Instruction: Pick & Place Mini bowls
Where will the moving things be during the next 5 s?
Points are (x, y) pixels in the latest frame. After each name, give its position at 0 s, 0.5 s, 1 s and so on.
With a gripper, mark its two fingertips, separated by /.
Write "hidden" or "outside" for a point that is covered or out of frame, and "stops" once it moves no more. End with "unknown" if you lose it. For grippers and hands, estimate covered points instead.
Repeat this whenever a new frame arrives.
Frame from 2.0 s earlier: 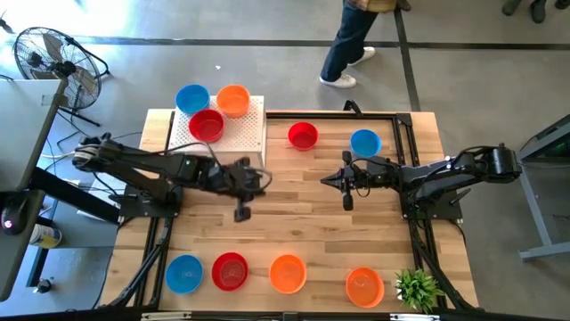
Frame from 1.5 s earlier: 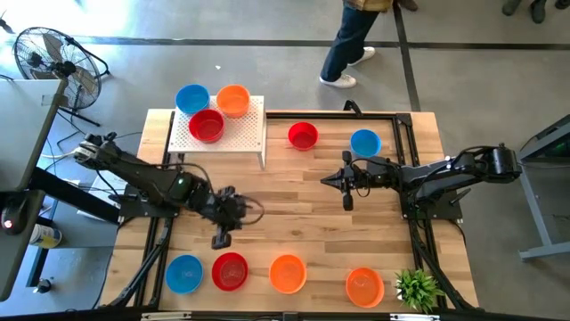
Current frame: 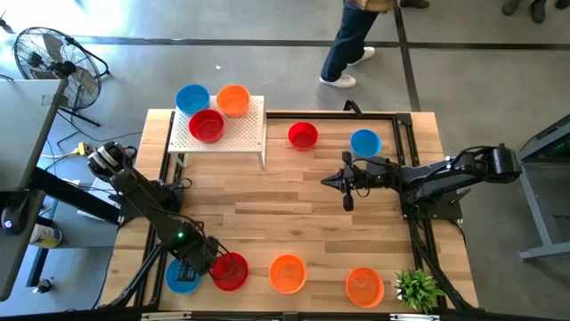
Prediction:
blue mini bowl: (184, 275) (201, 249) (218, 224) (231, 204) (227, 206) (226, 206) (226, 206) (226, 206) (225, 205) (228, 202) (229, 169)
robot's left gripper: (195, 254)/(193, 261) (194, 252)/(194, 252) (208, 215)/(208, 215) (219, 192)/(219, 192) (215, 191)/(217, 194) (222, 201)/(223, 209) (220, 217)/(219, 225) (222, 213)/(222, 224) (224, 220)/(224, 221) (225, 222)/(225, 223) (238, 195)/(238, 195)

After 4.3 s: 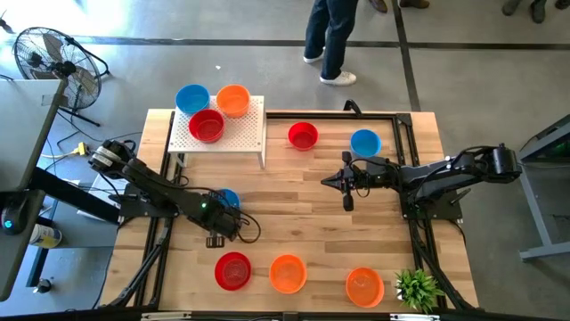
blue mini bowl: (224, 205) (234, 197) (222, 127) (198, 90) (192, 89) (192, 92) (191, 95) stops
robot's left gripper: (224, 221)/(224, 222) (235, 215)/(235, 215) (231, 146)/(231, 146) (206, 92)/(206, 92) (205, 90)/(205, 90) (200, 103)/(200, 103) (196, 99)/(200, 103) (203, 98)/(203, 98) (238, 128)/(238, 128) (250, 162)/(250, 162) (250, 167)/(250, 167)
robot's right gripper: (321, 182)/(321, 182) (321, 182)/(321, 182) (321, 183)/(321, 183) (321, 183)/(321, 183) (321, 183)/(321, 183) (321, 184)/(321, 184) (321, 184)/(321, 184) (321, 184)/(321, 184) (321, 185)/(321, 185) (328, 191)/(328, 191) (354, 234)/(354, 228)

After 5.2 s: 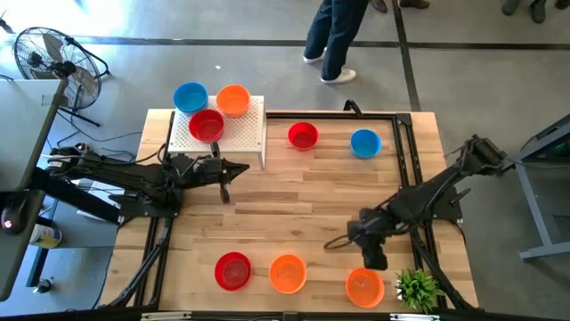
orange mini bowl: (364, 287) (364, 287) (362, 287) (337, 243) (291, 208) (276, 200) (265, 197) stops
robot's left gripper: (250, 166)/(250, 166) (250, 168)/(250, 168) (250, 168)/(250, 168) (250, 168)/(250, 168) (250, 168)/(250, 168) (250, 169)/(250, 169) (250, 170)/(250, 170) (251, 175)/(251, 175) (256, 182)/(256, 182) (256, 194)/(256, 196) (258, 202)/(258, 213)
robot's right gripper: (363, 255)/(362, 246) (359, 273)/(358, 264) (359, 273)/(359, 272) (342, 231)/(342, 231) (299, 196)/(299, 196) (282, 187)/(282, 187) (274, 184)/(275, 183) (272, 187)/(272, 187) (298, 177)/(298, 177) (314, 170)/(314, 170) (314, 172)/(314, 172)

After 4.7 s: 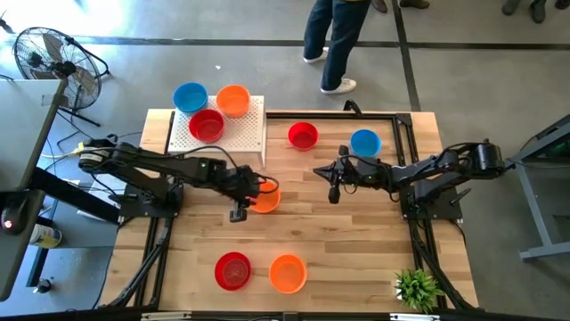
orange mini bowl: (263, 196) (263, 196) (263, 196) (262, 196) (263, 185) (254, 139) (231, 91) (231, 93) (231, 95) stops
robot's left gripper: (257, 198)/(256, 204) (260, 206)/(259, 218) (262, 205)/(262, 217) (263, 212)/(263, 213) (268, 209)/(268, 209) (266, 152)/(266, 152) (241, 99)/(241, 99) (243, 98)/(243, 98) (240, 102)/(240, 102) (243, 103)/(244, 103) (241, 101)/(245, 105)

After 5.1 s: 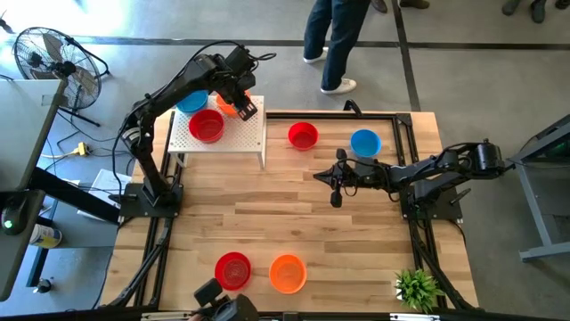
red mini bowl: (232, 271) (232, 271) (232, 271) (232, 271) (232, 271) (232, 271) (232, 271) (232, 271) (232, 271) (232, 271) (234, 258)
robot's left gripper: (241, 100)/(245, 105) (240, 104)/(241, 106) (240, 105)/(240, 105) (239, 106)/(242, 111) (250, 104)/(250, 105) (274, 115)/(274, 115) (275, 149)/(275, 149) (279, 189)/(279, 189) (256, 223)/(255, 227) (237, 243)/(236, 255) (237, 253)/(237, 256)

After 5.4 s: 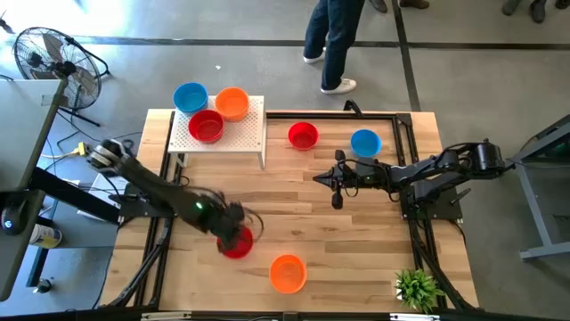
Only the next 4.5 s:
red mini bowl: (235, 241) (228, 206) (225, 199) (222, 192) (222, 192) (222, 192) (225, 194) (231, 183) (225, 151) (208, 131)
robot's left gripper: (232, 225)/(232, 225) (220, 194)/(220, 194) (211, 187)/(211, 187) (206, 182)/(210, 185) (222, 199)/(223, 202) (222, 201)/(224, 213) (223, 207)/(223, 209) (246, 209)/(246, 209) (228, 152)/(228, 152) (211, 119)/(211, 119)

